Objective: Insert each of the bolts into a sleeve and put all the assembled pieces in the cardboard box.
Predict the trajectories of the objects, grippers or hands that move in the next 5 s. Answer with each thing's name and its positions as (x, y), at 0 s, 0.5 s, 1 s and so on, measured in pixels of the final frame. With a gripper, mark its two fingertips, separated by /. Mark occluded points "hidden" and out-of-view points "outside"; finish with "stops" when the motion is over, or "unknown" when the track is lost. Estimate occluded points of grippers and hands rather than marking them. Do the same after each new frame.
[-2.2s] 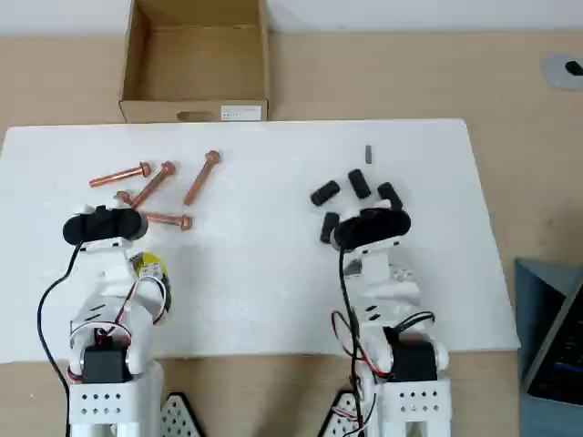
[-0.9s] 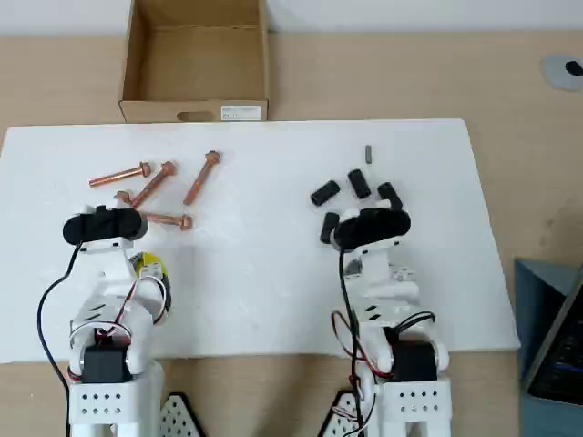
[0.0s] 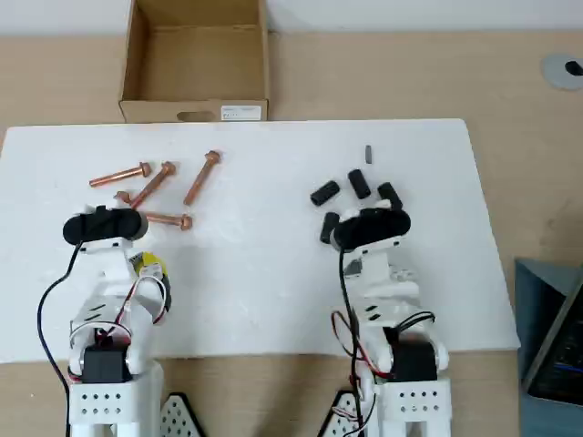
left gripper: (138, 255)/(145, 253) (133, 249)/(140, 247) (126, 227)/(134, 226) (119, 202)/(128, 202) (114, 202)/(124, 202) (117, 204)/(128, 204) (117, 203)/(135, 202) (117, 202)/(142, 200) (119, 198)/(148, 196) (123, 191)/(154, 190) (128, 184)/(160, 183)
right gripper: (351, 242)/(359, 239) (357, 238)/(366, 235) (375, 215)/(385, 213) (392, 183)/(406, 181) (386, 180)/(410, 177) (379, 187)/(411, 182) (377, 190)/(407, 184) (376, 192)/(403, 186) (376, 193)/(400, 187) (377, 191)/(400, 186) (379, 190)/(399, 185)

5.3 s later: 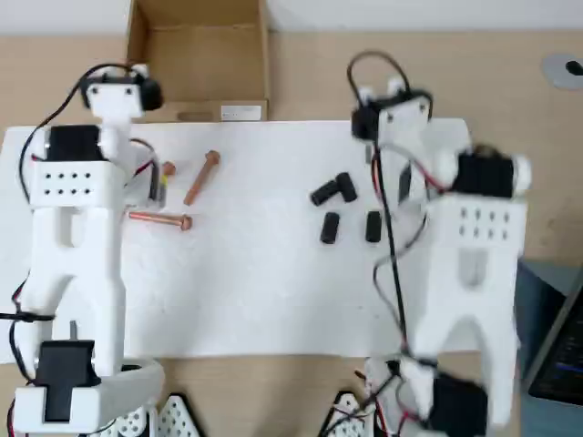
copper bolt: (202, 178) (202, 178) (202, 178) (202, 178) (202, 175) (198, 180) (191, 198) (183, 207) (177, 212) (188, 216) (213, 226)
black sleeve: hidden (375, 196) (375, 196) (375, 196) (376, 196) (377, 198) (379, 200) hidden hidden hidden (260, 263)
left gripper: (130, 180)/(163, 179) (158, 172)/(190, 160) (182, 167)/(212, 154) (192, 168)/(219, 160) (196, 166)/(214, 165) (193, 166)/(207, 167) (185, 181)/(199, 181) (175, 197)/(190, 197) (167, 206)/(183, 204) (174, 209)/(191, 202) (196, 217)/(214, 210)
right gripper: (380, 188)/(398, 185) (373, 196)/(391, 191) (370, 199)/(388, 193) (370, 199)/(388, 193) (370, 199)/(388, 193) (371, 201)/(390, 195) (373, 211)/(392, 204) (375, 227)/(393, 221) (349, 239)/(367, 232) (289, 252)/(305, 242) (255, 271)/(269, 258)

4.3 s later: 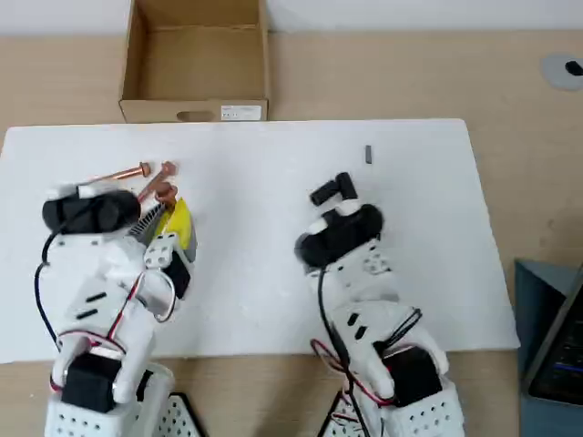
copper bolt: (176, 212) (206, 223) (224, 230) (229, 229) (233, 228) (233, 229) (239, 233) (256, 256) (260, 262) hidden hidden
black sleeve: hidden (265, 258) (252, 271) (252, 270) (251, 269) (251, 269) hidden hidden hidden hidden hidden
left gripper: (164, 205)/(180, 199) (189, 215)/(207, 207) (207, 219)/(225, 214) (212, 217)/(231, 212) (216, 216)/(235, 211) (217, 217)/(236, 212) (223, 220)/(242, 216) (239, 244)/(260, 243) (241, 251)/(261, 250) (228, 242)/(257, 246) (200, 243)/(227, 246)
right gripper: (309, 243)/(325, 234) (260, 266)/(274, 253) (248, 279)/(261, 266) (247, 278)/(261, 265) (247, 278)/(260, 265) (246, 278)/(260, 265) (253, 274)/(268, 261) (255, 274)/(270, 261) (255, 275)/(270, 262) (255, 274)/(270, 262) (268, 266)/(283, 254)

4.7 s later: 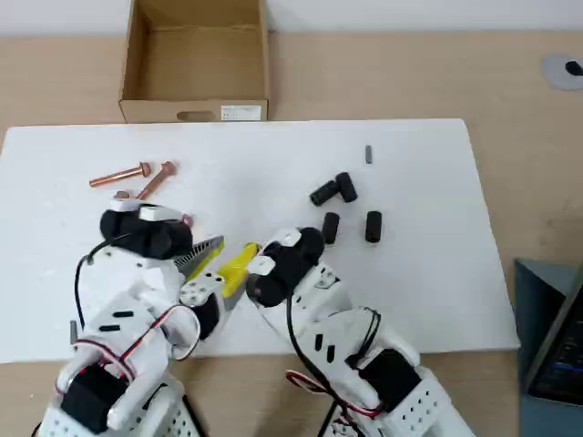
copper bolt: hidden hidden (311, 226) hidden (220, 79) (216, 66) hidden hidden hidden hidden (251, 71)
left gripper: (222, 239)/(255, 244) (185, 245)/(208, 248) (149, 252)/(161, 252) (133, 254)/(141, 252) stops
right gripper: (255, 274)/(270, 261) (276, 261)/(292, 249) (297, 247)/(314, 237) (286, 196)/(304, 186) (238, 124)/(256, 114) (220, 73)/(237, 65) (227, 62)/(244, 54) (228, 65)/(248, 54) (230, 63)/(259, 46) (240, 71)/(266, 56) (246, 87)/(272, 76)

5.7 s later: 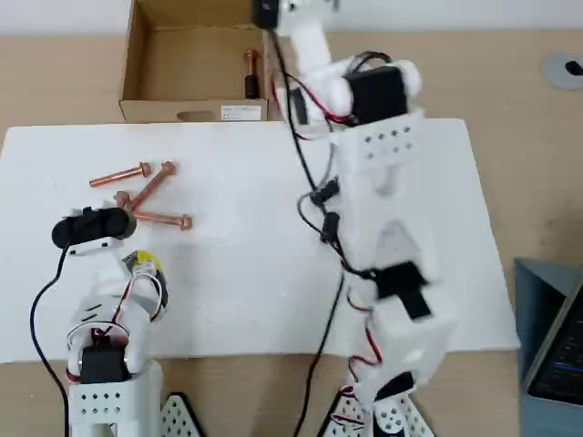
black sleeve: hidden hidden hidden (375, 227) (378, 228) (379, 231) (372, 231) (383, 230) (414, 229) (420, 239) (420, 234)
left gripper: (135, 253)/(143, 251) (135, 253)/(143, 251) (135, 253)/(143, 251) (135, 253)/(143, 251) (135, 253)/(143, 251) (135, 253)/(143, 251) (135, 253)/(143, 251) (134, 250)/(142, 249) (132, 245)/(140, 244) (112, 222)/(124, 221) (109, 214)/(123, 213)
right gripper: (288, 108)/(314, 100) (313, 149)/(342, 142) (338, 190)/(370, 184) (355, 217)/(389, 213) (361, 224)/(392, 222) (366, 230)/(391, 230) (363, 230)/(382, 231) (374, 228)/(393, 229) (404, 228)/(424, 229) (410, 237)/(431, 240) (410, 232)/(431, 236)

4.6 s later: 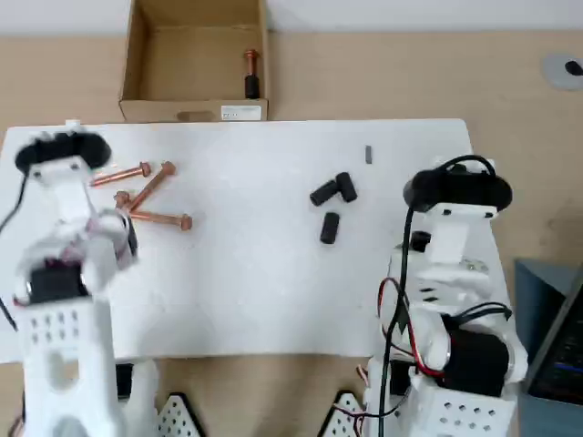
copper bolt: (117, 221) (117, 221) (117, 221) (117, 221) (111, 210) (105, 198) (107, 196) (126, 219) (137, 232) (159, 230) (191, 225)
black sleeve: (420, 240) (421, 232) (421, 224) (422, 216) (421, 216) (421, 216) (415, 223) (408, 233) hidden hidden hidden
left gripper: (108, 217)/(121, 215) (109, 213)/(124, 213) (109, 210)/(126, 211) (109, 207)/(128, 208) (104, 195)/(121, 197) (99, 184)/(114, 186) (100, 172)/(116, 171) (117, 196)/(135, 192) (127, 219)/(147, 214) (140, 222)/(161, 212) (167, 219)/(188, 206)
right gripper: (410, 238)/(431, 241) (410, 231)/(431, 235) (411, 224)/(431, 228) (411, 218)/(432, 221) (411, 218)/(431, 221) (411, 218)/(431, 221) (404, 224)/(425, 227) (387, 232)/(407, 232) (354, 229)/(373, 224) (304, 244)/(322, 234) (271, 265)/(286, 252)

